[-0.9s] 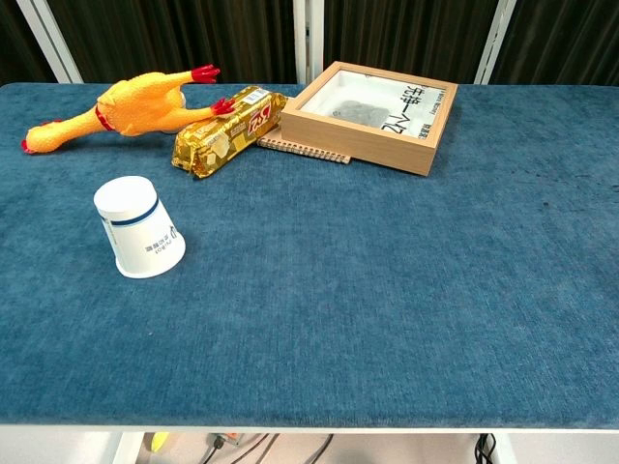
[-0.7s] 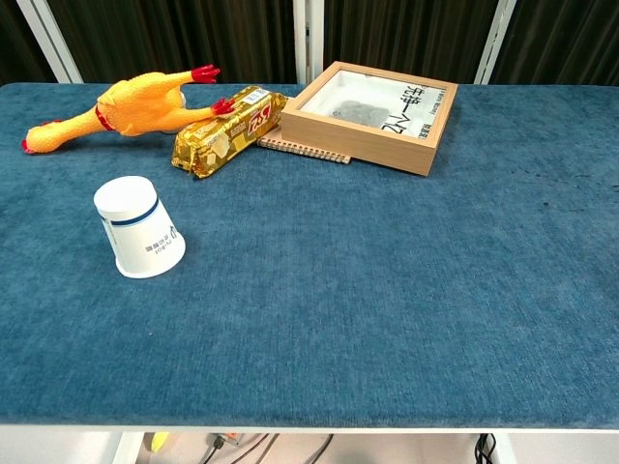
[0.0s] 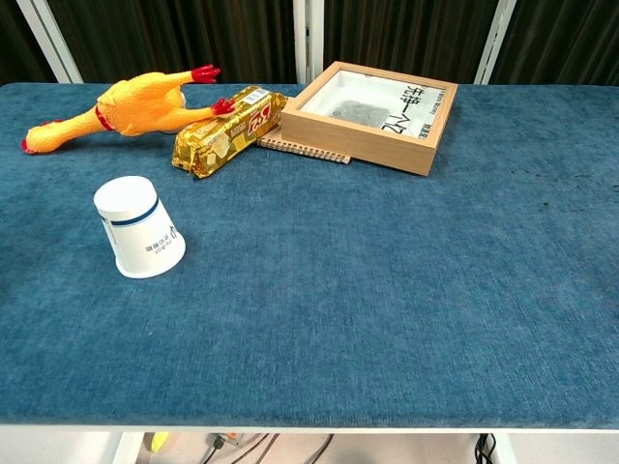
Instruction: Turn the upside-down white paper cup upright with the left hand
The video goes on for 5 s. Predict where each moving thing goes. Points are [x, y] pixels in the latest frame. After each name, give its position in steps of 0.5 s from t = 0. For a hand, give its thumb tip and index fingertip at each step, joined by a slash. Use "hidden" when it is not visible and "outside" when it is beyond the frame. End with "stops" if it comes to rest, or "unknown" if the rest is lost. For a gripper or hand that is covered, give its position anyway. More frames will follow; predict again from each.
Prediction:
white paper cup: [140, 228] [140, 228] [140, 228] [140, 228] [147, 216] [161, 200] [170, 202] [150, 217] [145, 219] [153, 219] [155, 221]
left robot hand: outside [28, 243]/[114, 115] [96, 259]/[178, 165] [118, 261]/[176, 198] [134, 247]/[175, 195] [155, 227]/[180, 178] [166, 233]/[190, 179] [141, 236]/[183, 136] [112, 250]/[180, 147] [134, 266]/[198, 189] [149, 256]/[187, 198]

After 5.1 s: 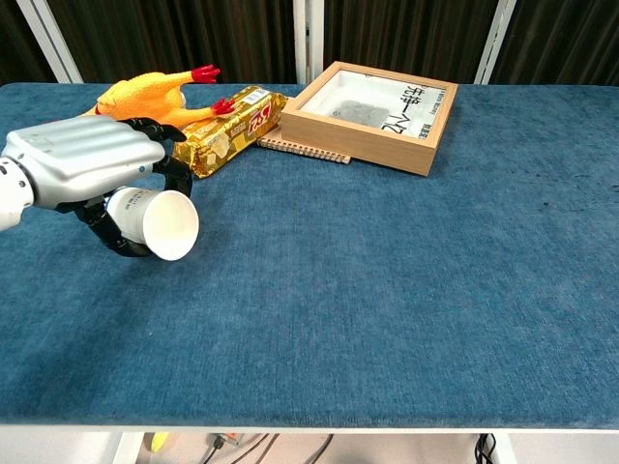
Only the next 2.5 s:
white paper cup: [155, 221] [186, 173] [151, 164] [149, 190] [141, 194] [141, 195]
left robot hand: [151, 252]/[184, 198] [191, 202]/[201, 137] [160, 175]/[156, 125] [160, 203]/[157, 150] [161, 213]/[167, 146] outside

